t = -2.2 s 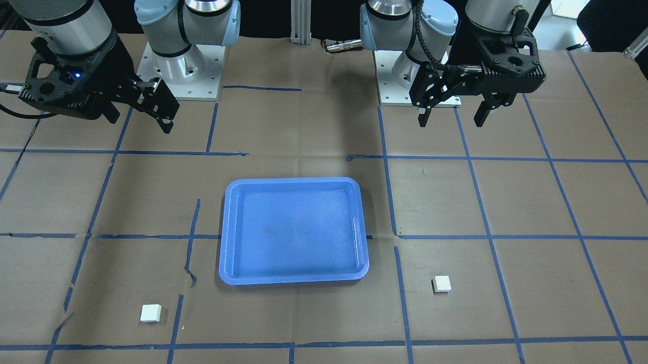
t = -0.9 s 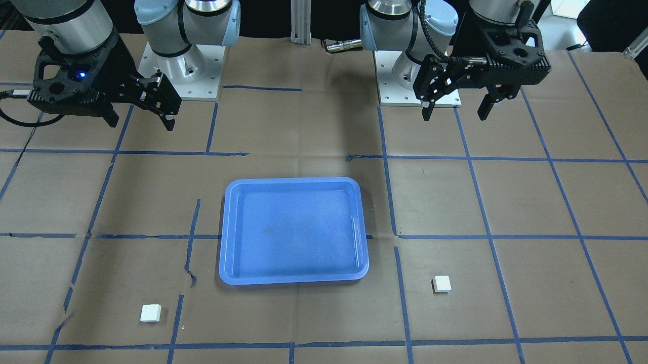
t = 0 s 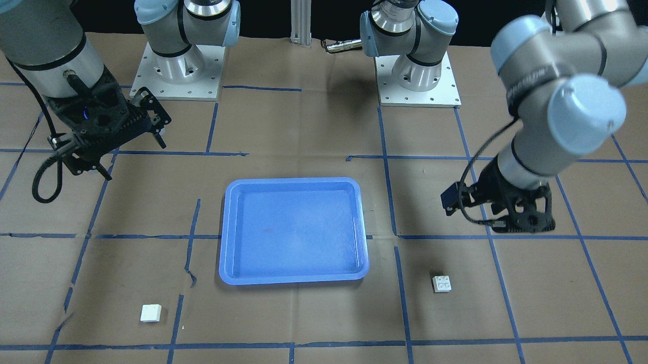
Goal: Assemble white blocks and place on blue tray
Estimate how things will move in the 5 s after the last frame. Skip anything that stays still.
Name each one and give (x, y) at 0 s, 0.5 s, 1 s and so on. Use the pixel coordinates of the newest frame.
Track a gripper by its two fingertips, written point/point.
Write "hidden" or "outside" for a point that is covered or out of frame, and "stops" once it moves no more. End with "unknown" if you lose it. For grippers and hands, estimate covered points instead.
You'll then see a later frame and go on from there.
white block: (441, 284) (441, 284) (441, 284) (441, 284) (402, 265) (359, 244) (321, 226) (307, 224) (299, 222) stops
white block: (151, 313) (151, 313) (151, 313) (151, 313) (151, 313) (151, 313) (151, 313) (151, 313) (146, 312) (135, 308) (125, 303)
robot's left gripper: (489, 215)/(448, 216) (482, 266)/(444, 266) (463, 281)/(427, 280) (448, 282)/(424, 280) (441, 281)/(427, 279) (381, 258)/(367, 251) (326, 228)/(320, 216) (305, 223)/(304, 210) (298, 230)/(298, 217) stops
robot's right gripper: (161, 150)/(112, 180) (132, 188)/(97, 235) (92, 243)/(69, 298) (116, 265)/(104, 317) (135, 281)/(126, 328) (147, 288)/(141, 331) (153, 288)/(147, 331) (153, 294)/(148, 330) (152, 307)/(150, 326) (141, 312)/(137, 329) (128, 293)/(122, 312)

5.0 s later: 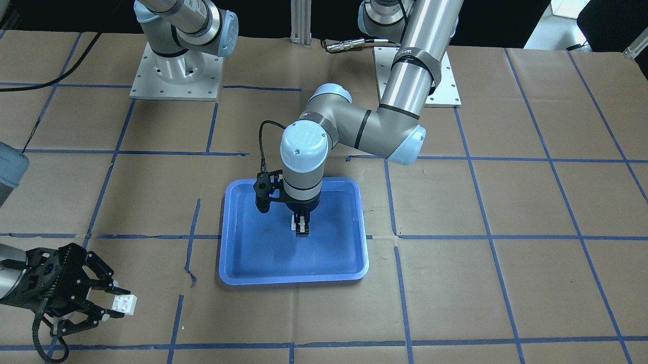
white block: (125, 304) (128, 284) (132, 263) (190, 241) (254, 229) (270, 225) (278, 222) (280, 222) stops
robot's left gripper: (299, 232)/(299, 214) (304, 227)/(303, 199) (347, 172)/(340, 141) (399, 114)/(381, 85) (441, 101)/(394, 81) (462, 89)/(409, 87) (474, 91)/(422, 91) (476, 93)/(424, 94) (478, 96)/(425, 97) stops
robot's right gripper: (128, 295)/(123, 314) (134, 258)/(128, 277) (151, 244)/(145, 262) (197, 231)/(192, 248) (259, 223)/(256, 237) (272, 218)/(269, 230) (280, 216)/(278, 228) (286, 214)/(285, 226) stops

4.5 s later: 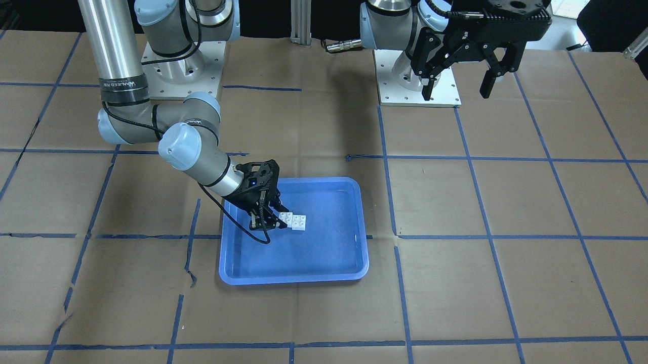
robot's right gripper: (287, 214)/(286, 226) (288, 214)/(286, 226) (288, 214)/(286, 226) (288, 214)/(286, 226) (288, 215)/(286, 227) (288, 215)/(286, 227) (289, 213)/(286, 228) (290, 211)/(288, 228) (286, 214)/(279, 244) (262, 212)/(248, 251) (205, 193)/(173, 233)

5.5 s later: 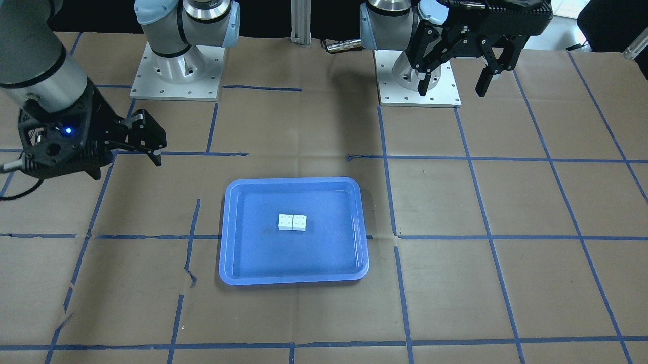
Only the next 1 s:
robot's right gripper: (160, 164)/(105, 179) (164, 125)/(110, 121) (172, 124)/(119, 120)

